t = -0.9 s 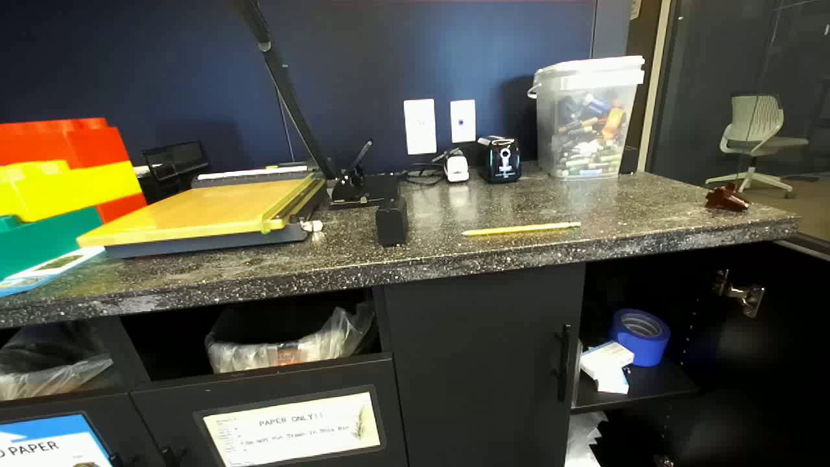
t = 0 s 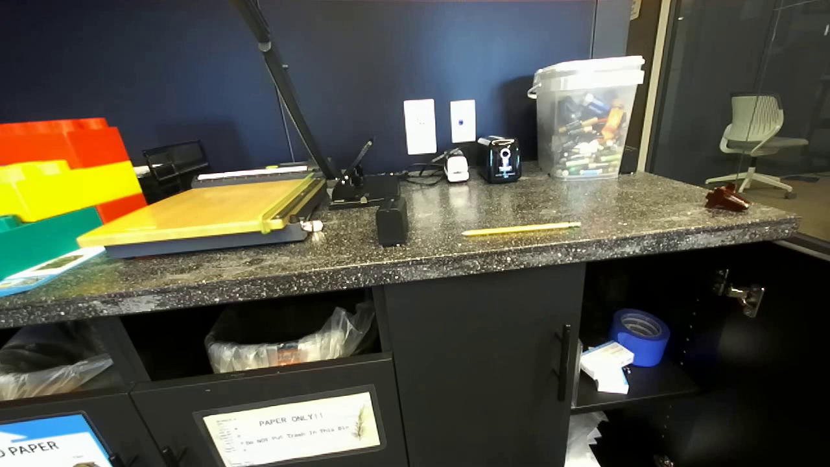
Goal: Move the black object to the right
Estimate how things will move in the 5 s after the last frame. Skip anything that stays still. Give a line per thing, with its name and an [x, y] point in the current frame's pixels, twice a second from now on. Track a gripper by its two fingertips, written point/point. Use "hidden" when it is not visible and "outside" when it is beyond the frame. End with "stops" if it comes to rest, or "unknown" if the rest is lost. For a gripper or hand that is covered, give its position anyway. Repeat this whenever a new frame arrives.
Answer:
black stapler: [392, 221] [392, 221] [392, 221] [392, 221] [392, 221] [392, 221] [397, 215] [406, 204] [444, 197] [526, 196] [607, 195]
robot gripper: outside outside [469, 101]/[573, 99] [412, 173]/[493, 174] [389, 193]/[462, 195] [368, 210]/[434, 211] [367, 215]/[423, 216] [385, 210]/[426, 210] [428, 206]/[461, 205] [509, 204]/[544, 203] [591, 202]/[627, 200]

